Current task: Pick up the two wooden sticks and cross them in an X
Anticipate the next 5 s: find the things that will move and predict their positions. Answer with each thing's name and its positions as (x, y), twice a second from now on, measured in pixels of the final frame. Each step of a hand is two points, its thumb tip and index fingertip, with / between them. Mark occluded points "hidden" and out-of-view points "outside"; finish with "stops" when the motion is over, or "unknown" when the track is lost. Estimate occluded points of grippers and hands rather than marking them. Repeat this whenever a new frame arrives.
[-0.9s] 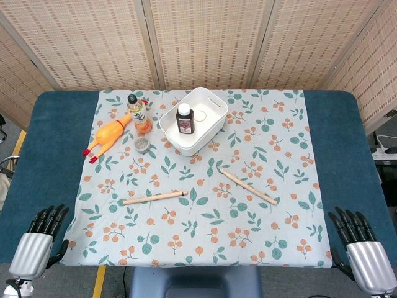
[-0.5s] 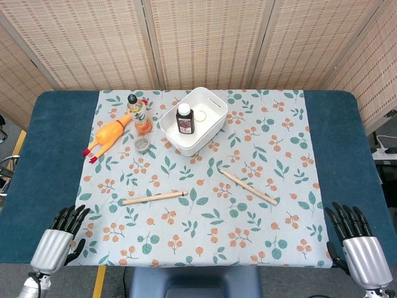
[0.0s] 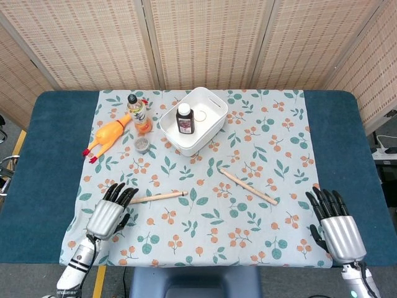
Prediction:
wooden drumstick: (155, 198) (155, 198) (155, 198) (155, 199) (154, 199) (154, 197) (145, 194) (135, 193) stops
wooden drumstick: (249, 187) (249, 187) (249, 187) (249, 187) (249, 187) (249, 187) (249, 187) (249, 187) (249, 187) (246, 195) (247, 198)
left robot hand: (128, 215)/(137, 189) (145, 209)/(152, 192) (144, 206)/(150, 192) (143, 205)/(149, 192) (142, 206)/(148, 193) (142, 203)/(147, 191) (133, 199)/(137, 189) (123, 197)/(127, 187) stops
right robot hand: (311, 225)/(307, 192) (312, 220)/(307, 188) (314, 220)/(308, 188) (314, 220)/(309, 188) (313, 220)/(307, 189) (307, 216)/(299, 184) (283, 209)/(275, 183) (266, 203)/(261, 184) (262, 201)/(258, 186) (262, 202)/(259, 189) (262, 203)/(260, 190)

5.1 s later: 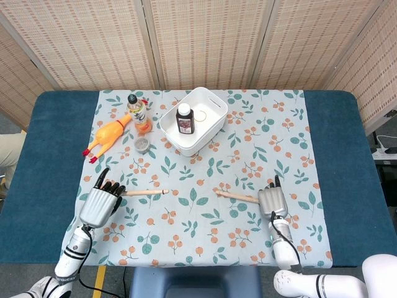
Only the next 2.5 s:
wooden drumstick: (133, 193) (132, 193) (131, 191) (133, 187) (158, 189) (170, 192)
wooden drumstick: (247, 199) (247, 205) (245, 200) (239, 197) (220, 196) (215, 195)
left robot hand: (121, 197)/(125, 187) (120, 197)/(123, 187) (119, 196)/(122, 185) (122, 193)/(124, 182) (145, 196)/(147, 184) (156, 200)/(159, 187)
right robot hand: (262, 203)/(260, 190) (262, 204)/(259, 191) (261, 203)/(259, 190) (257, 202)/(254, 187) (239, 201)/(236, 186) (234, 200)/(231, 184)

